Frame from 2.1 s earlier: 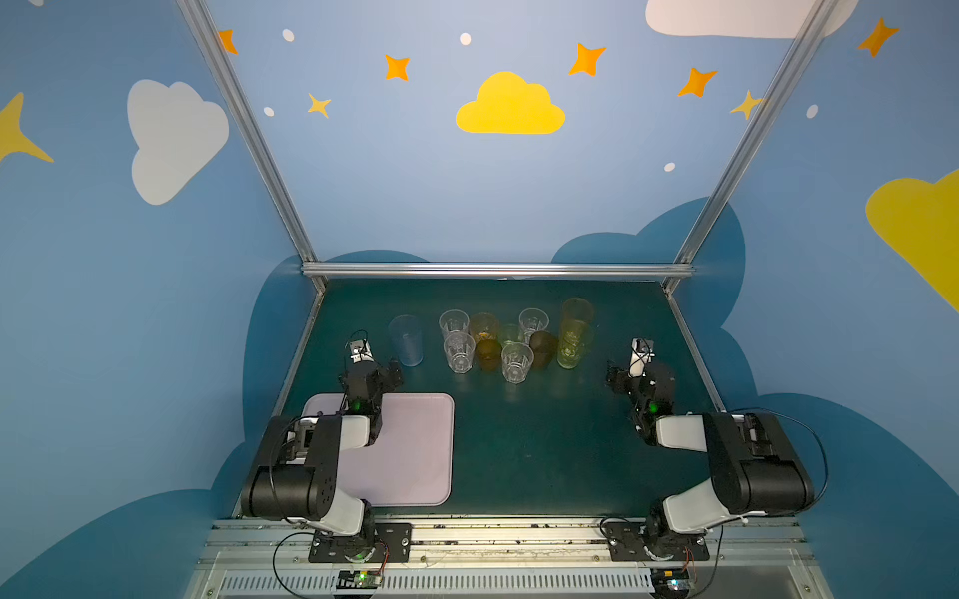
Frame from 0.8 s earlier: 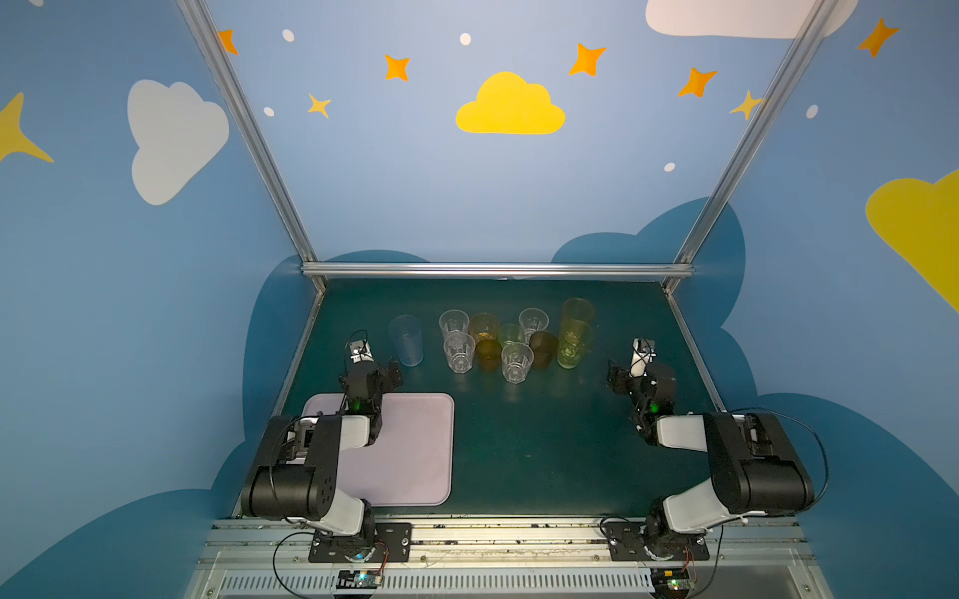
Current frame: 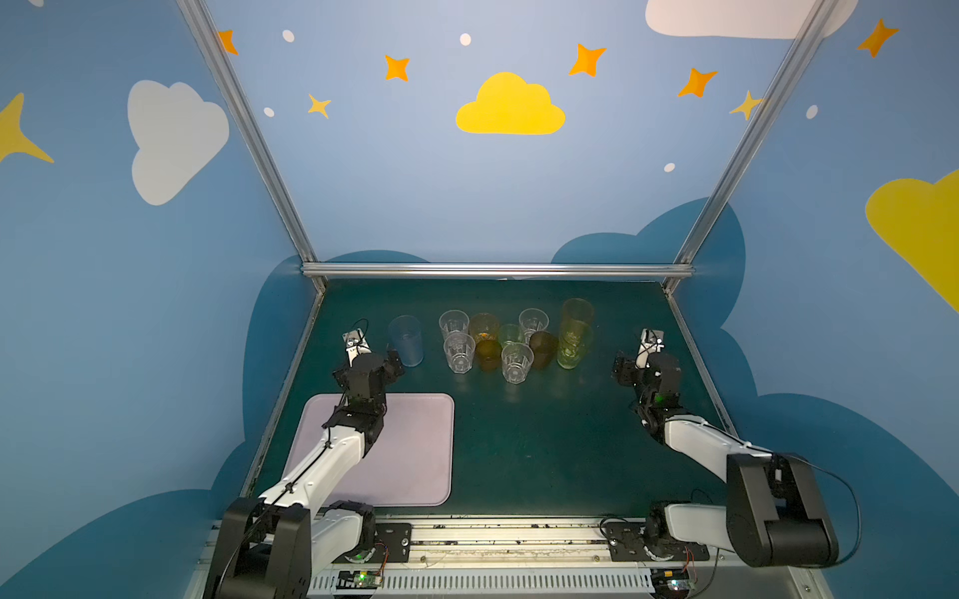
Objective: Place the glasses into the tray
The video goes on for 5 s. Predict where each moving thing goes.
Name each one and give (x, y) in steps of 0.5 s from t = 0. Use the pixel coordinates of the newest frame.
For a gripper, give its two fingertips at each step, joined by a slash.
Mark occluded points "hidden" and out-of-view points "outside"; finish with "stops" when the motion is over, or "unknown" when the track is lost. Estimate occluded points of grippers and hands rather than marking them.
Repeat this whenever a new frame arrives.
lilac plastic tray: (373, 448) (373, 448) (373, 448) (373, 448) (373, 448) (373, 448) (373, 448) (379, 448) (399, 448) (411, 446) (414, 445)
left gripper: (339, 370)/(397, 358) (393, 386)/(427, 396) (436, 401)/(453, 425) (463, 415)/(473, 438) (467, 423)/(476, 442) (459, 427)/(470, 440) (454, 429)/(464, 436) (459, 429)/(466, 434) (479, 428)/(485, 433) (490, 426)/(500, 435) (495, 419)/(509, 435)
right gripper: (619, 364)/(671, 364) (600, 370)/(634, 363) (587, 379)/(610, 366) (584, 391)/(605, 376) (584, 394)/(605, 379) (584, 394)/(605, 379) (584, 394)/(605, 379) (584, 394)/(605, 379) (584, 395)/(605, 380) (585, 404)/(606, 389) (576, 415)/(595, 399)

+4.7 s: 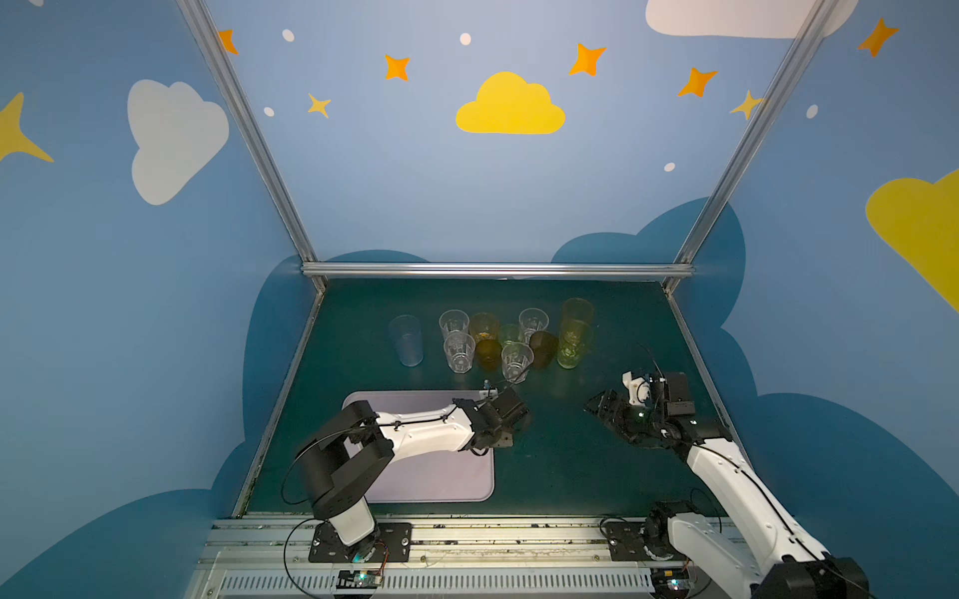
lilac plastic tray: (414, 445) (414, 445) (414, 445) (414, 445) (414, 445) (414, 445) (415, 445) (425, 444) (437, 443) (453, 437) (471, 437)
left gripper: (493, 424)/(506, 436) (495, 415)/(510, 435) (466, 417)/(482, 438) (435, 421)/(452, 439) (429, 425)/(445, 442) (443, 422)/(458, 442) (449, 420)/(464, 441) stops
right gripper: (586, 409)/(607, 394) (570, 419)/(587, 403) (540, 422)/(554, 406) (508, 420)/(518, 405) (491, 424)/(499, 412) (489, 426)/(495, 417) (490, 426)/(494, 420) (500, 424)/(504, 420) (511, 423)/(516, 418) (528, 419)/(532, 415) (542, 419)/(547, 415)

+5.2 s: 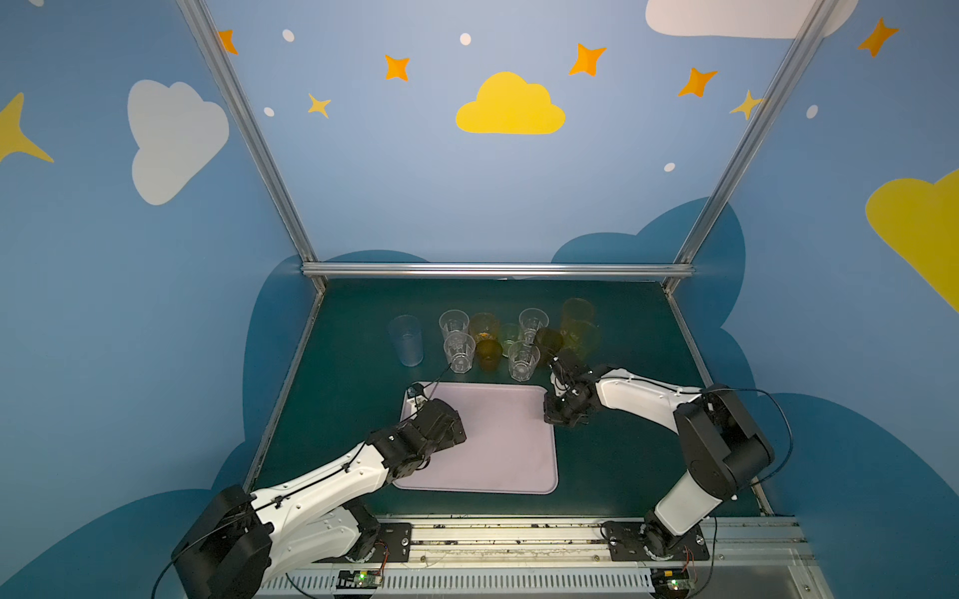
lilac plastic tray: (477, 437) (493, 437) stops
left gripper: (451, 416)/(465, 439) (453, 415)/(466, 437) (456, 404)/(469, 428) (450, 390)/(464, 412) (445, 375)/(459, 395) (442, 360)/(453, 377) (448, 347)/(456, 361) (452, 347)/(450, 360) stops
right gripper: (547, 419)/(551, 415) (560, 419)/(565, 413) (568, 419)/(568, 400) (563, 416)/(571, 396) (563, 412)/(576, 395) (565, 408)/(580, 394) (568, 404)/(585, 392) (570, 404)/(587, 391) (571, 404)/(587, 391) (572, 403)/(589, 391) (581, 409)/(595, 395)

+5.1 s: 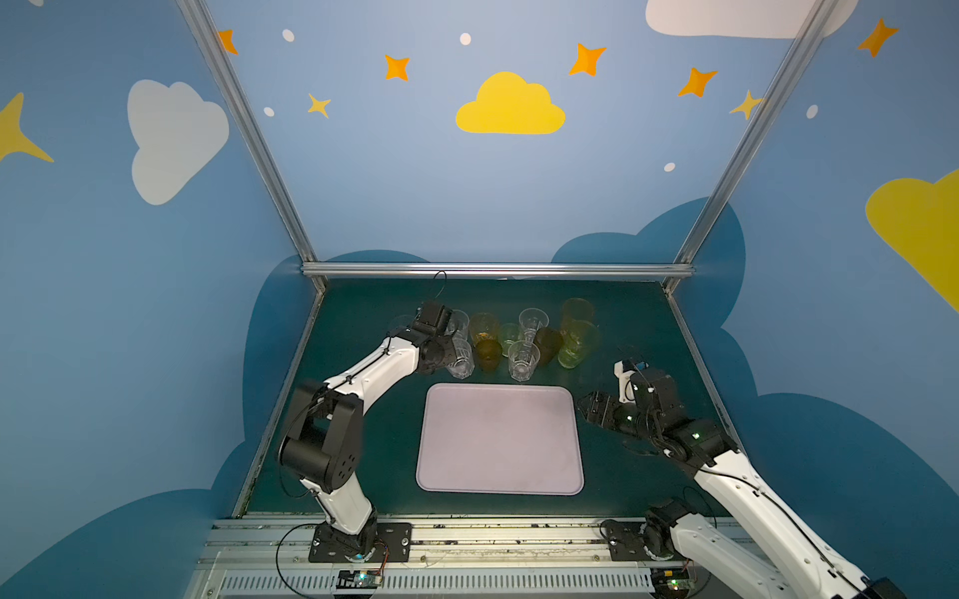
clear faceted glass: (458, 358) (456, 372) (449, 395) (443, 419) (444, 431) (442, 440) (438, 449) stops
left gripper: (451, 355)/(445, 361) (449, 369)/(443, 375) (442, 394)/(436, 400) (438, 417)/(432, 423) (438, 429)/(432, 435) (436, 440)/(430, 446) (435, 449)/(427, 455) (439, 447)/(428, 458) (446, 418)/(443, 437) (454, 384)/(462, 407) (460, 379)/(469, 401)
right gripper: (583, 410)/(596, 395) (584, 427)/(597, 410) (574, 429)/(592, 417) (566, 418)/(586, 409) (563, 409)/(582, 400) (562, 406)/(581, 397) (562, 406)/(581, 397) (563, 406)/(581, 397) (562, 400)/(581, 390) (557, 383)/(575, 371) (546, 370)/(559, 356)

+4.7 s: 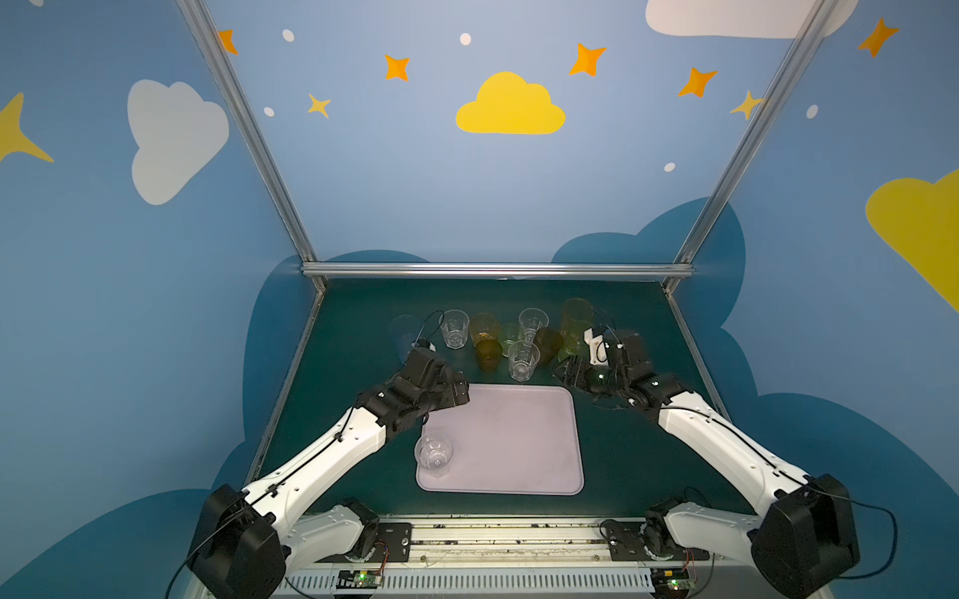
right gripper: (554, 376)/(571, 361) (540, 367)/(551, 353) (531, 363)/(538, 350) (530, 364)/(533, 353) (530, 364)/(532, 354) stops

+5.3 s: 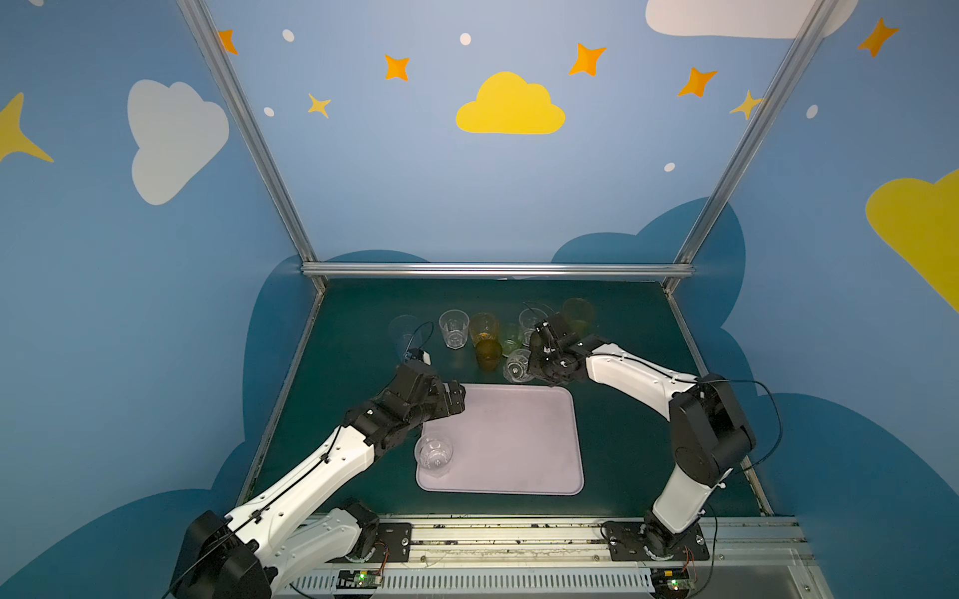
clear faceted glass: (518, 367) (518, 367) (518, 367) (517, 364) (509, 367) (501, 389) (479, 395) (463, 407) (454, 412) (450, 415) (447, 416)
left gripper: (456, 385)/(463, 410) (456, 385)/(463, 410) (454, 385)/(462, 412) (453, 385)/(460, 412) (450, 385)/(457, 410) (429, 382)/(439, 406) (423, 387)/(433, 411) (412, 394)/(421, 415) stops
right gripper: (530, 370)/(529, 361) (530, 370)/(529, 361) (530, 370)/(529, 361) (532, 370)/(529, 361) (526, 374)/(523, 365) (515, 395)/(512, 386) (494, 401)/(490, 392) (477, 412)/(472, 403) (466, 415)/(462, 406) (462, 416)/(457, 407) (457, 418)/(453, 409)

